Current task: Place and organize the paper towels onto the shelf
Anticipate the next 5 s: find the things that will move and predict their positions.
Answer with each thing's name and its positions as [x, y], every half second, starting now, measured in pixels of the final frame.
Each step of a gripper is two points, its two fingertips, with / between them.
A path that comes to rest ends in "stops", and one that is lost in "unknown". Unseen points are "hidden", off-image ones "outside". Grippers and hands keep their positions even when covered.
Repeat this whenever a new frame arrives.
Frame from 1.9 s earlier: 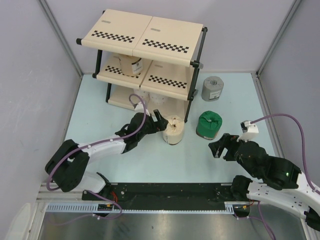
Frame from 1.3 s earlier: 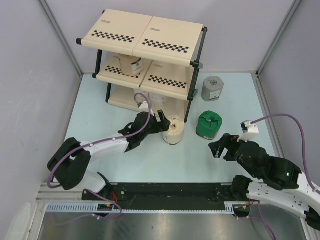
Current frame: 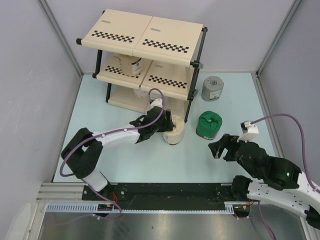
cream wrapped paper roll: [174, 130] [173, 131] [171, 126] [167, 110] [159, 88] [157, 76] [155, 71] [153, 69] [153, 68] [154, 66] [154, 65]
robot's left gripper: [161, 125]/[173, 125] [165, 125]/[173, 125] [163, 126]/[170, 126] [156, 107]/[164, 107] [143, 81]/[150, 79] [145, 75]/[153, 73] [145, 67]/[152, 65] [142, 68]/[150, 66] [138, 66]/[151, 62] [138, 67]/[151, 63] [115, 82]/[128, 75]

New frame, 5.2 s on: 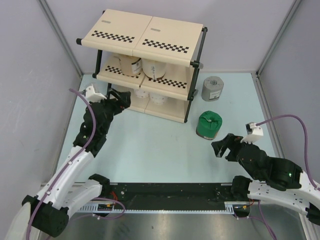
green wrapped paper roll: [209, 125] [209, 125] [209, 125] [209, 125] [209, 125] [204, 127] [181, 144] [156, 148] [146, 147] stops
robot's left gripper: [116, 98]/[129, 92] [123, 116]/[136, 111] [124, 121]/[137, 118] [125, 126]/[138, 123] [125, 127]/[138, 125] [126, 129]/[139, 127] [125, 129]/[138, 127] [123, 132]/[136, 129] stops
robot's right gripper: [213, 143]/[228, 144] [220, 122]/[237, 129] [215, 120]/[229, 126] [211, 121]/[225, 127] [212, 120]/[223, 125] [209, 123]/[216, 125] [188, 139]/[194, 139] [158, 144]/[164, 143] [157, 137]/[170, 134] [208, 112]/[221, 118] [215, 95]/[225, 103]

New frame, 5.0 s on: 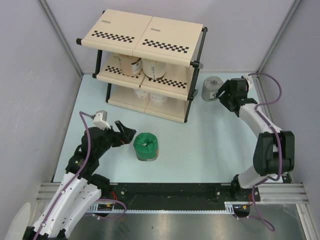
gray wrapped paper roll: [213, 89] [213, 89] [213, 89] [213, 89] [214, 96] [198, 122] [184, 147] [181, 153] stops
robot's left gripper: [122, 133]/[135, 130] [122, 134]/[136, 131] [122, 134]/[136, 131] [122, 134]/[136, 131] [122, 133]/[136, 131] [121, 133]/[135, 131] [120, 134]/[134, 132] [123, 138]/[136, 136] [127, 146]/[140, 141] [128, 145]/[141, 141] [132, 144]/[145, 142]
robot's right gripper: [215, 95]/[225, 103] [214, 79]/[223, 87] [215, 81]/[224, 89] [215, 84]/[222, 89] [222, 94]/[225, 96] [200, 115]/[205, 115] [185, 144]/[190, 143] [182, 138]/[196, 138] [196, 133]/[210, 134] [197, 135]/[212, 136] [198, 136]/[212, 137]

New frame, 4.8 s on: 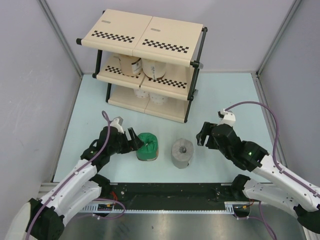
green wrapped paper roll: [146, 146] [146, 146] [146, 146] [146, 147] [147, 143] [148, 95] [139, 46] [127, 20] [125, 21] stops
robot's left gripper: [131, 146]/[143, 143] [132, 142]/[144, 140] [135, 142]/[146, 141] [137, 143]/[144, 143] [138, 139]/[143, 139] [134, 96]/[140, 96] [128, 40]/[136, 40] [114, 18]/[121, 15] [111, 21]/[118, 19] [107, 23]/[114, 20] [103, 21]/[117, 16]
robot's right gripper: [198, 136]/[212, 137] [198, 136]/[212, 138] [199, 136]/[213, 138] [200, 135]/[214, 138] [201, 135]/[215, 138] [204, 135]/[218, 138] [209, 137]/[223, 140] stops

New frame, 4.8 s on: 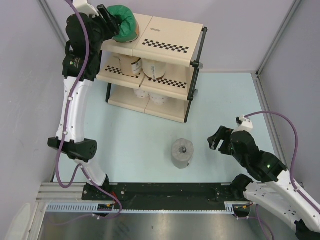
green wrapped paper roll: [123, 23] [124, 18] stops
gray wrapped paper roll: [182, 153] [182, 153] [182, 153] [182, 153] [182, 153] [182, 153] [182, 153] [182, 154] [183, 150] [188, 130] [169, 73]
robot's left gripper: [104, 22]/[116, 18] [102, 18]/[118, 12] [105, 28]/[121, 22] [125, 88]/[139, 86] [157, 129]/[171, 131] [168, 142]/[181, 147] [170, 144]/[183, 148] [173, 146]/[183, 149] [176, 148]/[180, 150] [177, 135]/[181, 137] [137, 53]/[143, 53]
robot's right gripper: [209, 139]/[223, 142] [208, 139]/[222, 142] [209, 139]/[223, 142] [211, 142]/[225, 145] [213, 143]/[227, 147] stops

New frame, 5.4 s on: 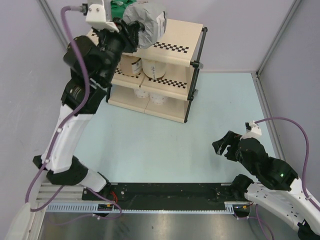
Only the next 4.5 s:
gray wrapped paper roll: [145, 24] [145, 23] [145, 25] [147, 29] [147, 26] [149, 22] [155, 17] stops
robot's left gripper: [130, 21]/[137, 21] [133, 20]/[140, 20] [134, 22]/[140, 21] [131, 25]/[144, 25] [128, 22]/[144, 22] [125, 15]/[142, 13] [128, 16]/[144, 14] [119, 37]/[137, 35] [108, 73]/[127, 71] [109, 89]/[127, 90]
robot's right gripper: [214, 143]/[227, 147] [214, 143]/[227, 147] [214, 143]/[227, 147] [214, 143]/[227, 147] [213, 144]/[227, 147] [212, 144]/[226, 148] [212, 145]/[226, 148] [212, 144]/[225, 147] [200, 93]/[216, 95] [215, 66]/[226, 73]

